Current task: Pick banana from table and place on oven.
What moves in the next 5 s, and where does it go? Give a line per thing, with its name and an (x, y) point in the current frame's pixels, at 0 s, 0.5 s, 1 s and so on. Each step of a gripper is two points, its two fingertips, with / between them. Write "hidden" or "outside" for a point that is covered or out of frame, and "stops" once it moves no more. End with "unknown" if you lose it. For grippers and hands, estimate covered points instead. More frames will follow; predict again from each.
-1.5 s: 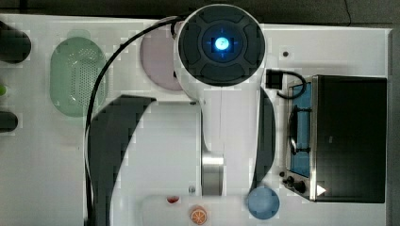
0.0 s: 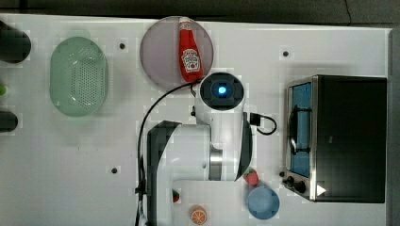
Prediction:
peeled toy banana: hidden hidden (205, 130) (205, 130) (206, 130) (210, 129) (221, 126) (263, 120) (320, 139) (354, 146) hidden
gripper: (224, 146)/(205, 122) (223, 139)/(206, 117) (220, 146)/(204, 125) (213, 147)/(202, 132) (208, 137)/(202, 130) (211, 141)/(205, 133) (217, 136)/(207, 125) (263, 130)/(255, 116) (337, 154)/(329, 143) (381, 166)/(370, 154) (382, 159)/(355, 136)

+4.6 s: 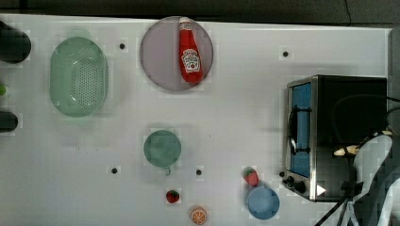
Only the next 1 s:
gripper: (385, 165)/(369, 149) (374, 156)/(346, 133) (342, 155)/(313, 127)

